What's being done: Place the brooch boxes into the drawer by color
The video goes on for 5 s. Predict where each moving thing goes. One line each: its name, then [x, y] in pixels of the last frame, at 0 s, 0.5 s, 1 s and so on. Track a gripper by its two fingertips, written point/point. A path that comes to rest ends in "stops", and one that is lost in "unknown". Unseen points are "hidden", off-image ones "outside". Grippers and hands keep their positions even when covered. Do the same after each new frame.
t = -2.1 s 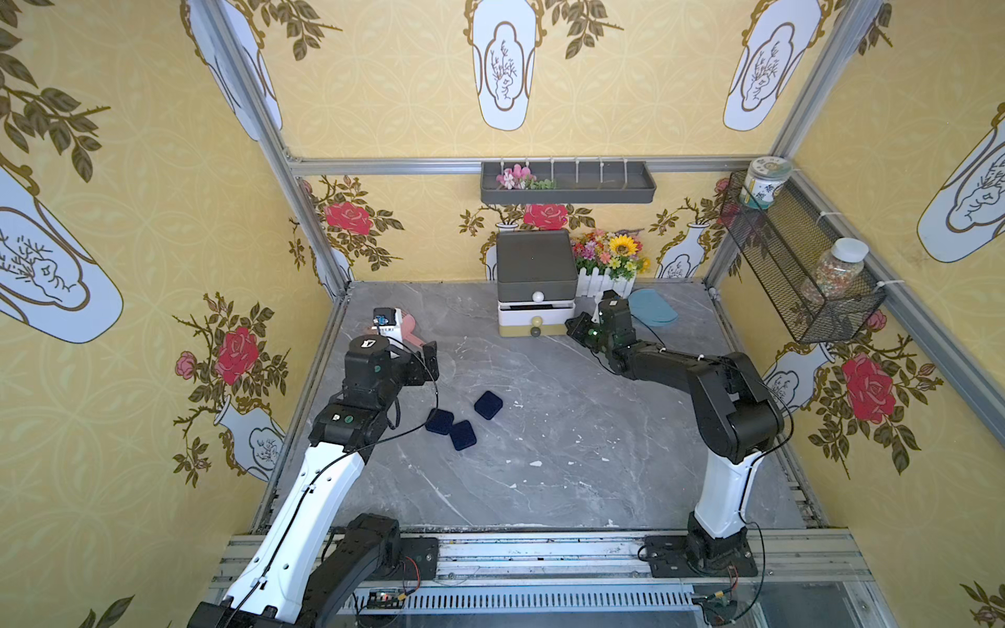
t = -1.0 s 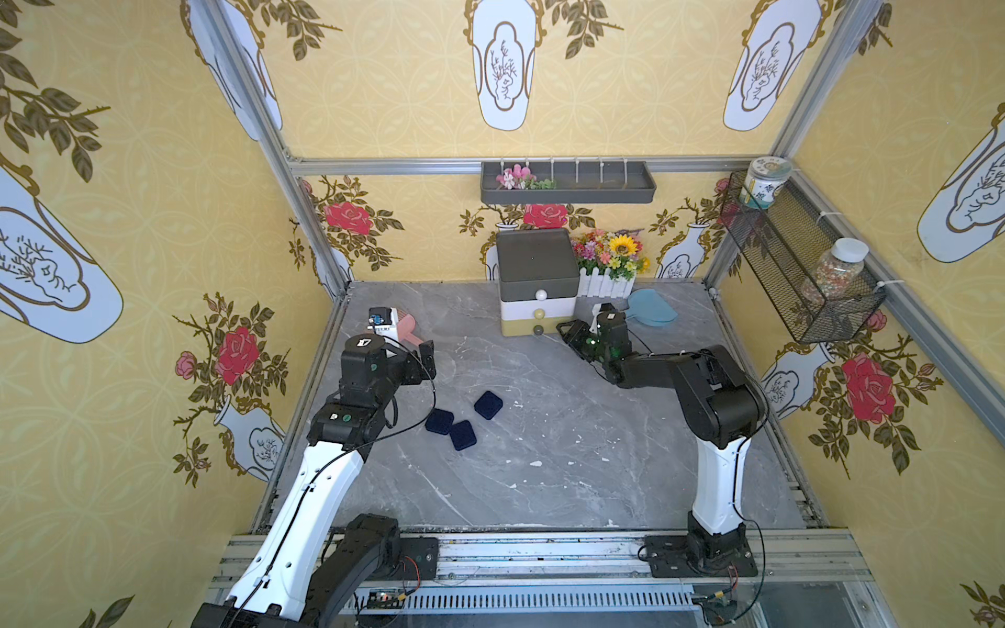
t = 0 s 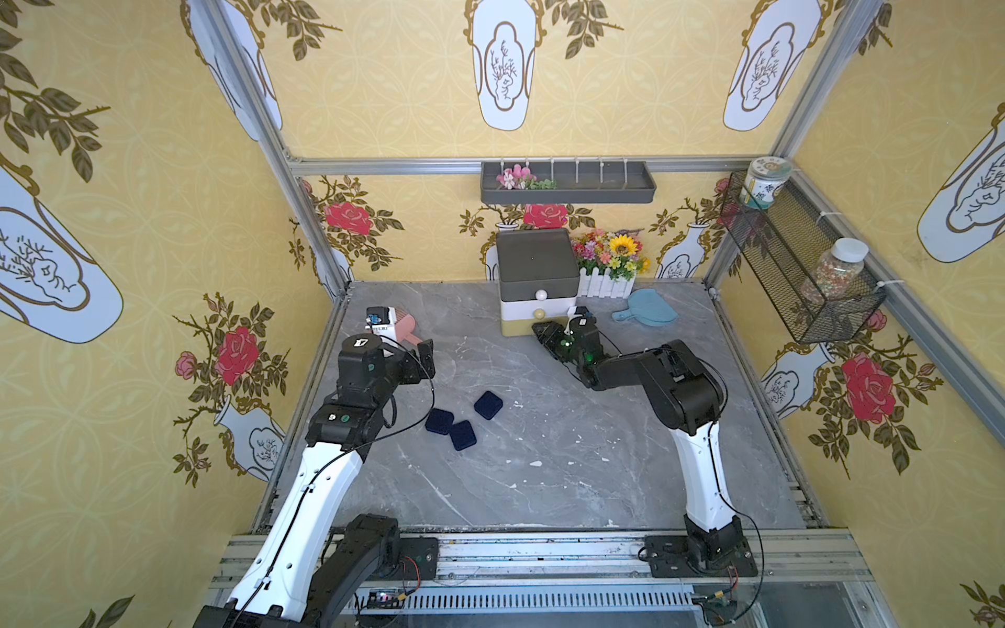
yellow drawer: [537, 320] [540, 319] [540, 319] [540, 319] [541, 322] [543, 331] stops
robot's right gripper: [533, 325]/[541, 335] [532, 327]/[540, 336] [537, 328]/[544, 337] [535, 325]/[541, 332] [537, 328]/[542, 333] [542, 346]/[547, 351] [543, 365]/[545, 368] [524, 366]/[527, 368] [551, 344]/[564, 352] [599, 343]/[600, 344] [593, 345]/[594, 346]

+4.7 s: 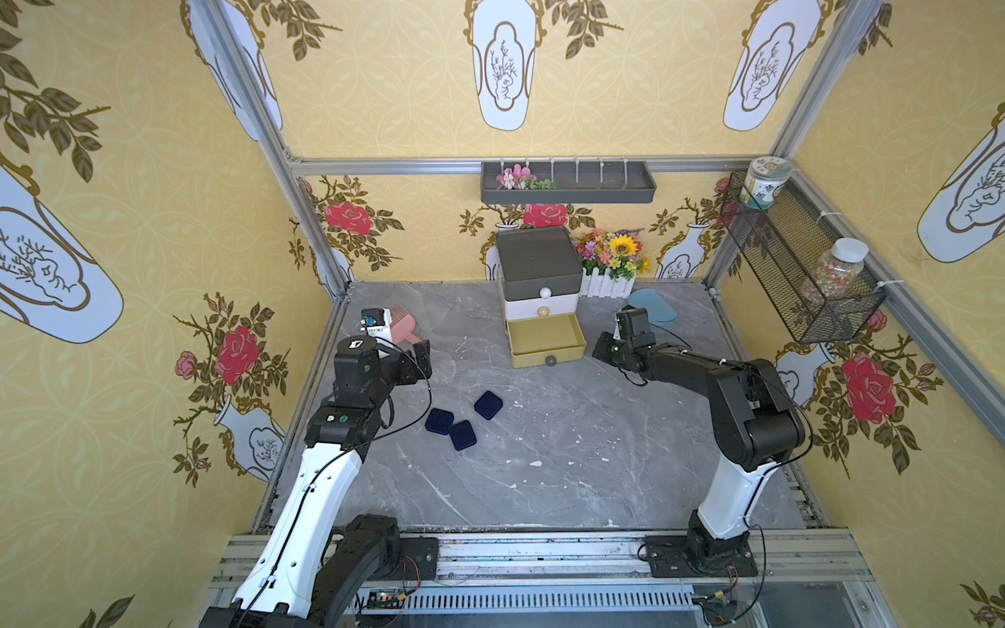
navy brooch box: [440, 421] [440, 421] [440, 421] [440, 421] [440, 421] [439, 420] [439, 418] [445, 418] [448, 409] [461, 384] [470, 374]
robot's left gripper: [384, 346]/[428, 343] [385, 346]/[428, 343] [385, 346]/[428, 343] [385, 346]/[428, 343] [395, 357]/[434, 345] [416, 409]/[450, 389] [425, 424]/[459, 405] [424, 424]/[455, 408] [431, 421]/[452, 410] [444, 382]/[465, 371] [459, 376]/[479, 364]
robot's right gripper: [598, 348]/[599, 348] [585, 343]/[586, 343] [574, 349]/[574, 349] [562, 353]/[563, 353] [553, 347]/[565, 349] [554, 381]/[571, 384] [558, 394]/[576, 397] [558, 396]/[575, 399] [557, 398]/[575, 401] [531, 403]/[548, 403] [477, 394]/[491, 392]

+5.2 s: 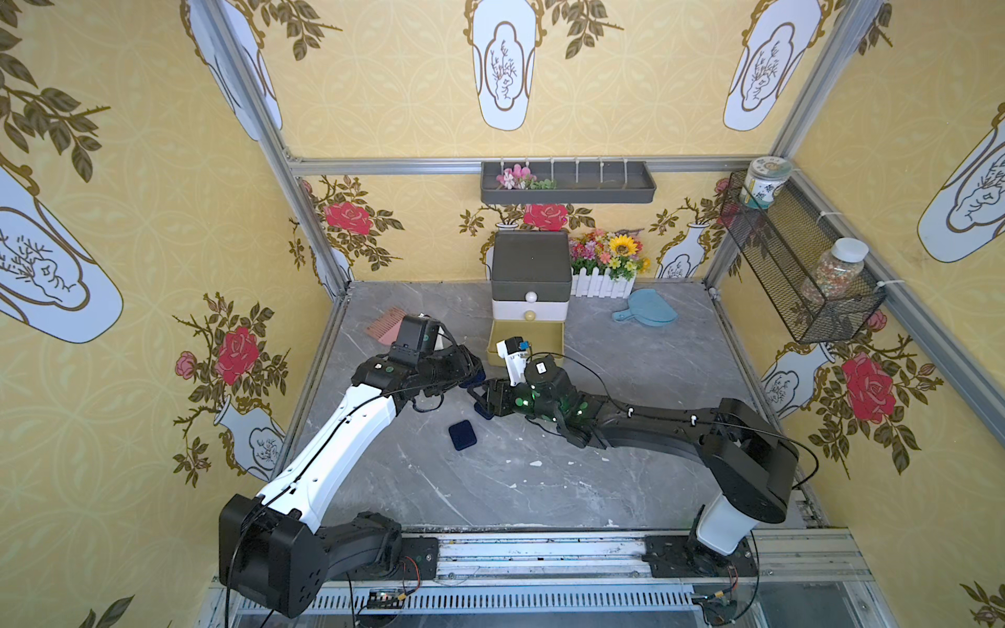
navy brooch box: [473, 374] [475, 372] [483, 362] [493, 350] [502, 338] [505, 339] stops
robot's left gripper: [460, 375]/[480, 364] [457, 373]/[480, 360] [433, 374]/[468, 354] [423, 388]/[459, 369] [425, 391]/[460, 372] [425, 393]/[460, 375] [425, 393]/[460, 375] [425, 391]/[460, 373] [424, 391]/[460, 373] [425, 398]/[460, 380] [445, 435]/[479, 419]
robot's right gripper: [469, 388]/[482, 386] [467, 375]/[472, 375] [506, 353]/[513, 354] [511, 337]/[518, 339] [500, 342]/[507, 343] [495, 337]/[507, 339] [500, 339]/[516, 342] [496, 340]/[497, 340] [512, 344]/[513, 344] [502, 332]/[514, 332] [525, 360]/[547, 358]

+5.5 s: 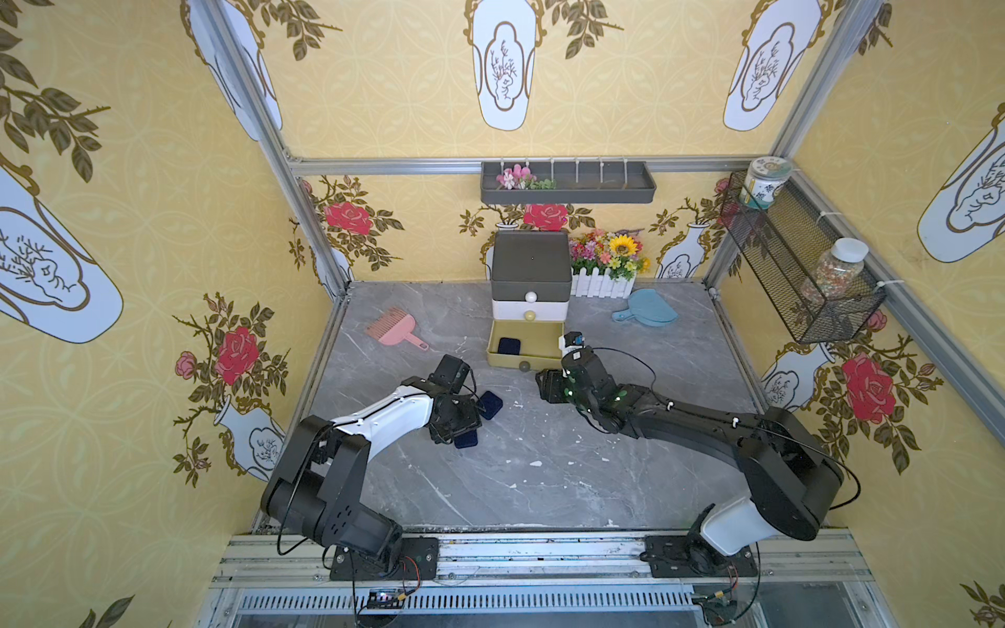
navy brooch box: [465, 436] [465, 434] [476, 399] [482, 388] [486, 385] [489, 385] [517, 356] [534, 340] stops
robot's left gripper: [454, 434]/[478, 424] [455, 435]/[474, 428] [467, 401]/[487, 392] [475, 389]/[494, 380] [474, 390]/[493, 381] [465, 393]/[499, 378] [426, 377]/[463, 361] [427, 391]/[465, 377] stops
robot's right gripper: [536, 376]/[558, 376] [539, 378]/[561, 379] [522, 397]/[542, 395] [481, 405]/[496, 401] [478, 395]/[489, 393] [479, 393]/[485, 392] [523, 356]/[530, 357] [536, 339]/[543, 341] [527, 341]/[534, 343] [528, 341]/[535, 344] [528, 339]/[547, 343]

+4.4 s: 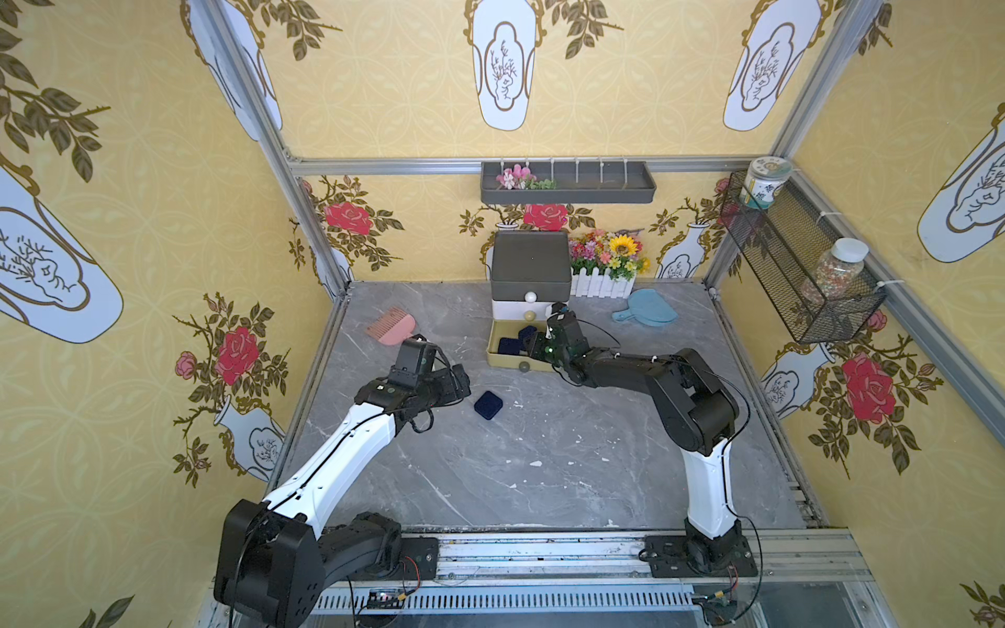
robot's left gripper: [431, 393]/[468, 380] [431, 393]/[468, 380] [432, 393]/[469, 380] [436, 395]/[472, 382] [454, 402]/[490, 390] [463, 394]/[500, 385] [472, 398]/[509, 394] [472, 405]/[508, 404] [473, 406]/[502, 405] [474, 405]/[501, 405] [489, 389]/[516, 395]
robot's right gripper: [525, 341]/[532, 343] [527, 338]/[545, 343] [531, 334]/[532, 334] [537, 341]/[538, 341] [540, 337]/[550, 337] [554, 363]/[572, 364] [573, 380]/[592, 382] [576, 383]/[595, 386] [576, 382]/[595, 386] [576, 382]/[596, 385] [571, 359]/[586, 363]

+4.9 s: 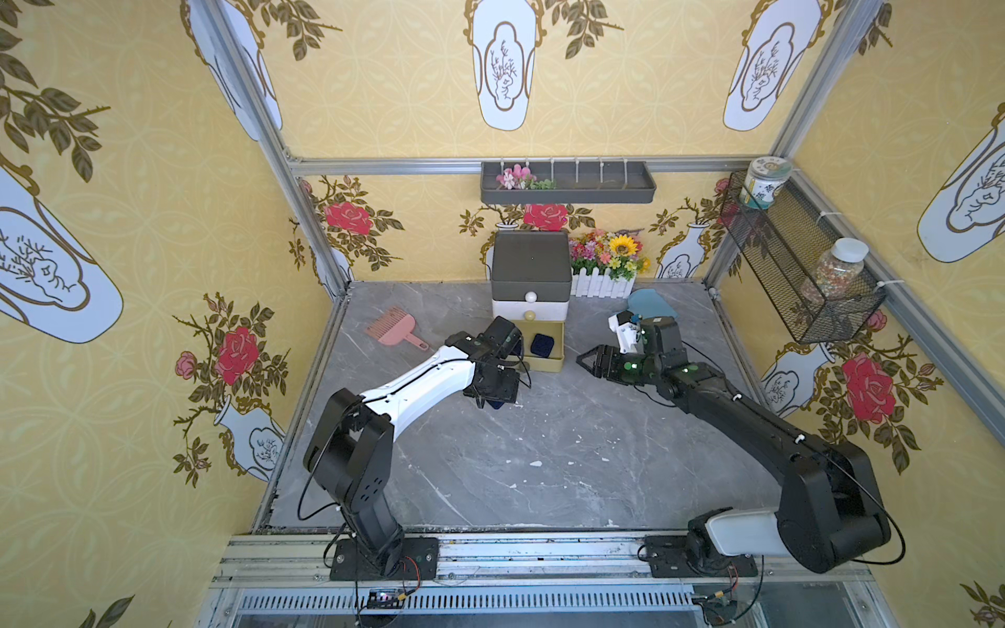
navy brooch box: [496, 396] hidden hidden hidden hidden hidden [531, 363] [526, 351] [522, 338] stops
robot's left gripper: [485, 391]/[512, 395] [510, 392]/[536, 409] [510, 396]/[535, 415] [507, 400]/[532, 419] [504, 402]/[529, 421] [501, 384]/[536, 408] [426, 361]/[469, 360] [428, 370]/[470, 368] stops
robot's right gripper: [576, 360]/[592, 365] [551, 368]/[560, 372] [523, 388]/[532, 391] [514, 397]/[519, 399] [512, 398]/[515, 400] [524, 382]/[529, 384] [533, 344]/[537, 348] [522, 332]/[526, 336] [530, 328]/[534, 334] [525, 323]/[533, 335] [532, 323]/[546, 340]

